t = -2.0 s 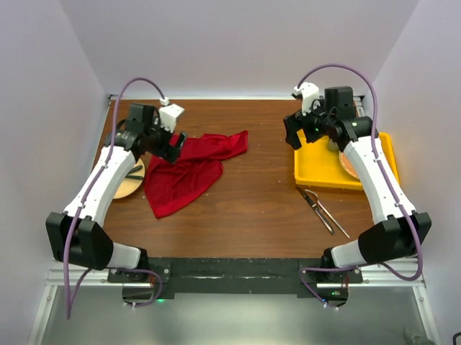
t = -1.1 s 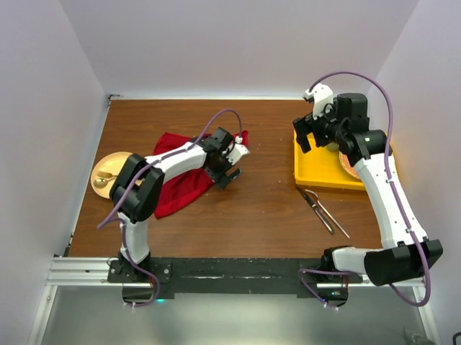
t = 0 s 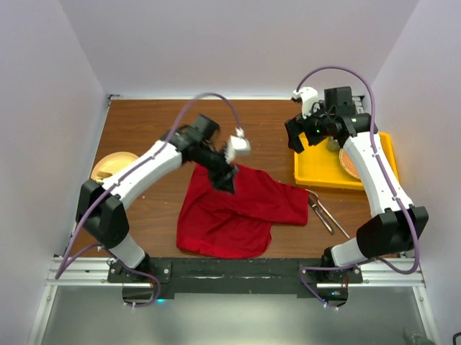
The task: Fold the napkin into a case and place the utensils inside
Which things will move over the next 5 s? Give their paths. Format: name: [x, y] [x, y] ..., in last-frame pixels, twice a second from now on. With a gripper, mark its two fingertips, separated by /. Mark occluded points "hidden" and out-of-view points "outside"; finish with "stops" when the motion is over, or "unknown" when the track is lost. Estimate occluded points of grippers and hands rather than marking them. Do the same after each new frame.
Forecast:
red cloth napkin: [233, 208] [233, 208] [232, 208] [232, 208] [221, 204] [208, 199] [207, 198] [207, 198] [209, 188] [210, 117] [214, 118]
robot's left gripper: [232, 178]/[235, 191] [195, 152]/[200, 155] [193, 154]/[199, 158] [202, 158]/[203, 159] [169, 160]/[169, 160] [157, 160]/[157, 160] [159, 161]/[159, 161] [160, 161]/[160, 161] [164, 144]/[164, 144] [140, 66]/[140, 66] [114, 91]/[114, 91]
robot's right gripper: [290, 145]/[310, 132] [290, 156]/[308, 142] [291, 156]/[310, 142] [293, 157]/[311, 143] [285, 154]/[300, 144] [265, 157]/[275, 151] [266, 160]/[275, 156] [268, 161]/[273, 159] [265, 143]/[265, 143] [284, 68]/[284, 68] [316, 79]/[316, 79]

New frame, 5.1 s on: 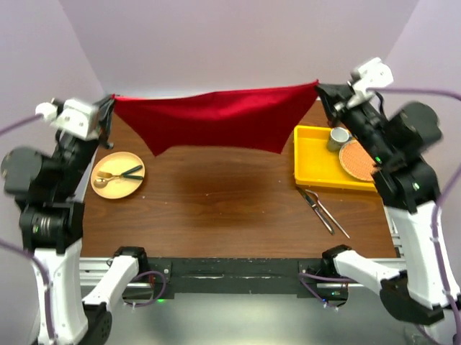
red cloth napkin: [215, 119] [215, 143] [215, 167] [214, 173] [213, 173] [213, 172] [212, 170] [209, 170] [208, 171] [214, 175] [218, 178]
robot's left gripper: [113, 95]/[113, 95] [118, 103]/[118, 103] [155, 114]/[155, 114] [167, 116]/[177, 119] [161, 125]/[169, 128] [168, 172]/[170, 173] [169, 150]/[171, 150] [167, 124]/[175, 127] [164, 153]/[170, 156] [172, 151]/[179, 154] [178, 143]/[187, 148]
robot's right gripper: [318, 83]/[318, 83] [312, 94]/[312, 94] [275, 114]/[275, 114] [262, 129]/[274, 121] [264, 124]/[274, 116] [267, 154]/[269, 152] [268, 172]/[269, 171] [246, 168]/[248, 166] [261, 175]/[262, 173] [267, 201]/[268, 199] [252, 182]/[253, 179]

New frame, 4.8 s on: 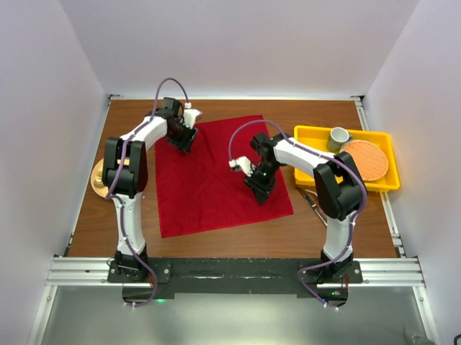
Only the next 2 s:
robot's left gripper: [181, 147]/[189, 152] [175, 150]/[184, 155] [170, 168]/[178, 172] [160, 133]/[175, 140] [155, 98]/[175, 103]
robot's right gripper: [260, 204]/[261, 201] [253, 183]/[255, 180] [256, 208]/[257, 205] [245, 153]/[254, 144] [248, 113]/[264, 105]

